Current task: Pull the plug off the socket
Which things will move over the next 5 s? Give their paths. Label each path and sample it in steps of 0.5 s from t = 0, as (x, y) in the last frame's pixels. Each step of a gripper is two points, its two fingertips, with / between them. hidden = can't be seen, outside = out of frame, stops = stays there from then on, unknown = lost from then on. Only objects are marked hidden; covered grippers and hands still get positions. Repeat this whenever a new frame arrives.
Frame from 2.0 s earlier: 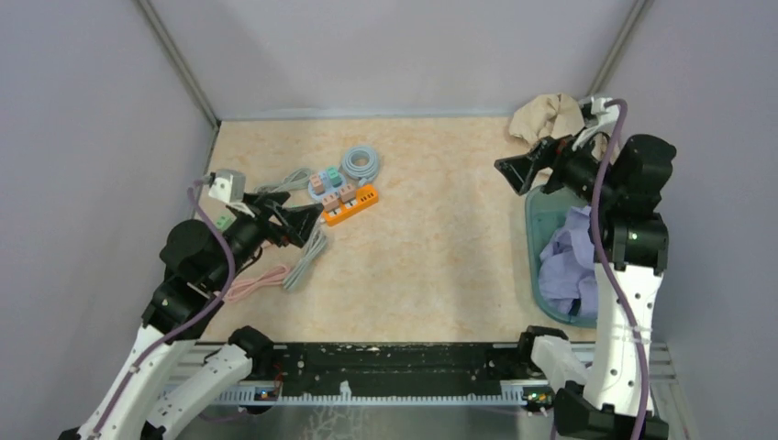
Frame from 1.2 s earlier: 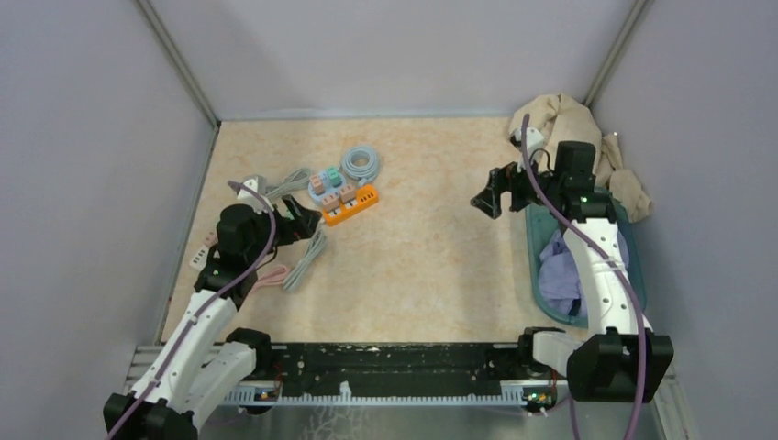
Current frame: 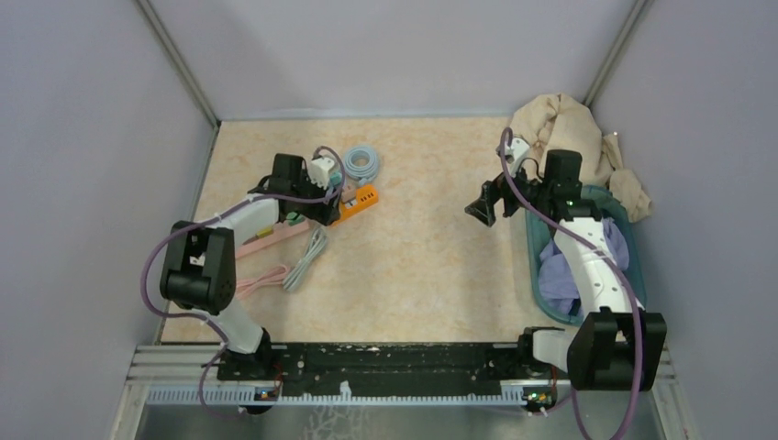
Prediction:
orange power strip: (350, 204) (350, 204) (364, 209) (384, 219) (433, 258) stops
pink plug adapter: (346, 192) (346, 192) (360, 197) (380, 208) (432, 247) stops
robot's left gripper: (318, 204)/(339, 216) (328, 204)/(345, 216) (342, 209)/(354, 221) (365, 220)/(374, 233) (413, 255)/(418, 271) (417, 249)/(427, 277) (399, 222)/(417, 253) (378, 241)/(398, 268) (382, 247)/(401, 274) (398, 250)/(409, 269) (412, 250)/(420, 265)
robot's right gripper: (465, 209)/(487, 188) (465, 209)/(487, 189) (465, 209)/(486, 189) (465, 211)/(486, 190) (467, 243)/(477, 209) (470, 270)/(470, 232) (467, 273)/(465, 235) (452, 274)/(444, 242) (440, 261)/(434, 239) (434, 253)/(431, 244) (434, 255)/(432, 246)

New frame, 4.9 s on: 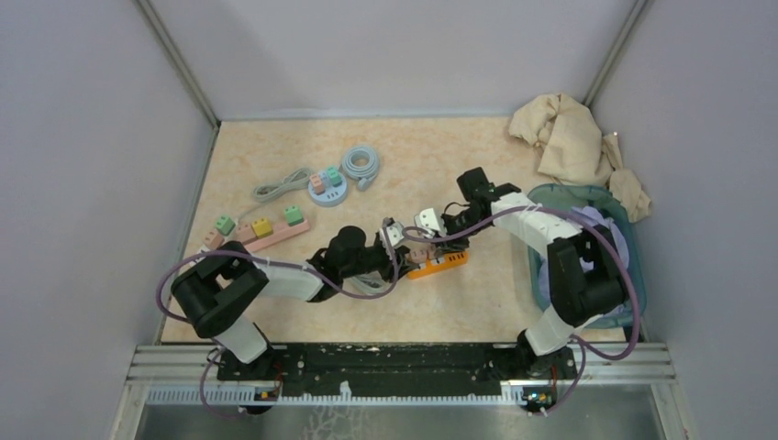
robot's left gripper: (411, 251)/(419, 265) (415, 246)/(425, 265) (421, 254)/(424, 262) (421, 255)/(425, 263) stops

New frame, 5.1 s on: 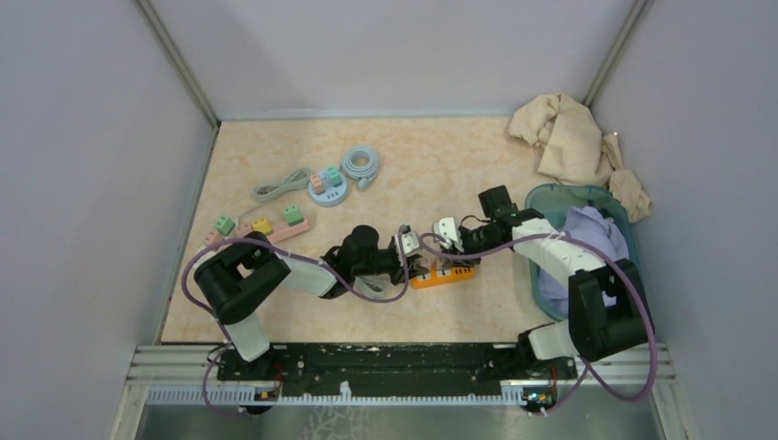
pink plug adapter: (442, 260) (442, 260) (444, 260) (446, 238) (450, 212) (451, 196) (453, 192) (453, 186) (456, 183) stops
robot's left gripper: (424, 260)/(427, 269) (424, 261)/(427, 270) (424, 261)/(427, 269) (424, 261)/(427, 269) (425, 260)/(428, 269) (415, 254)/(425, 277) (409, 218)/(426, 247) (383, 198)/(409, 218) (376, 208)/(402, 224) (370, 207)/(396, 221) (371, 203)/(393, 217)
robot's right gripper: (443, 264)/(442, 256) (439, 267)/(438, 258) (445, 263)/(444, 255) (442, 260)/(442, 252) (449, 215)/(453, 209) (455, 190)/(460, 188) (455, 185)/(461, 185) (454, 180)/(460, 181) (456, 174)/(465, 175) (462, 171)/(475, 172) (461, 169)/(473, 164)

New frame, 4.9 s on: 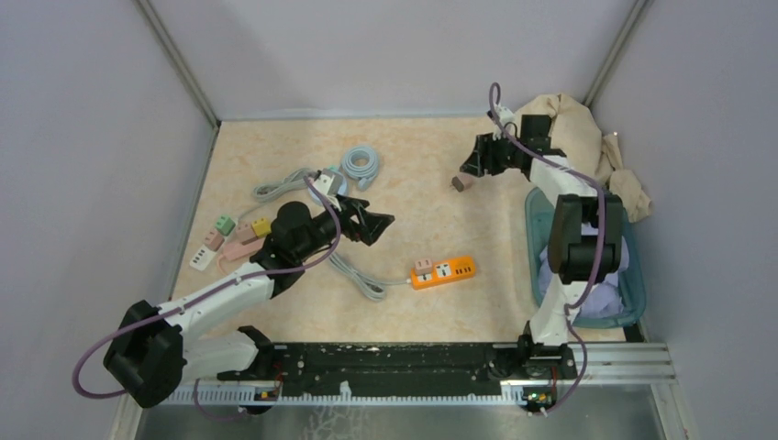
robot's left gripper: (370, 203)/(393, 216) (375, 204)/(394, 221) (372, 207)/(392, 225) (373, 217)/(392, 235) (396, 240)/(409, 267) (409, 251)/(418, 279) (418, 254)/(424, 276) (426, 262)/(428, 271) stops
robot's right gripper: (461, 169)/(473, 166) (459, 185)/(468, 173) (457, 215)/(460, 197) (456, 272)/(450, 244) (456, 287)/(448, 256) (454, 285)/(447, 258) (452, 280)/(448, 262) stops

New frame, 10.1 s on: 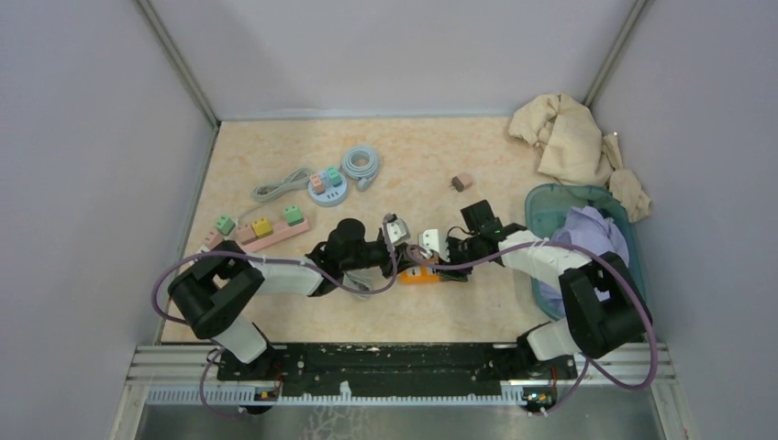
pink plug adapter: (415, 255) (418, 255) (417, 252) (399, 234) (409, 221) (419, 209) (425, 201) (430, 199) (464, 203) (476, 196) (474, 191)
robot's left gripper: (417, 252)/(421, 260) (420, 254)/(422, 263) (418, 243)/(421, 252) (398, 228)/(402, 233) (414, 197)/(414, 199) (425, 196)/(424, 198) (428, 196)/(428, 197) (402, 180)/(411, 194) (373, 192)/(393, 194) (368, 195)/(388, 197) (365, 196)/(385, 197)
robot's right gripper: (442, 277)/(441, 260) (442, 276)/(441, 260) (443, 276)/(443, 260) (445, 259)/(449, 227) (433, 228)/(430, 211) (429, 209)/(428, 207) (428, 205)/(428, 205) (434, 203)/(434, 202) (464, 204)/(470, 205) (474, 196)/(481, 198) (463, 187)/(480, 193)

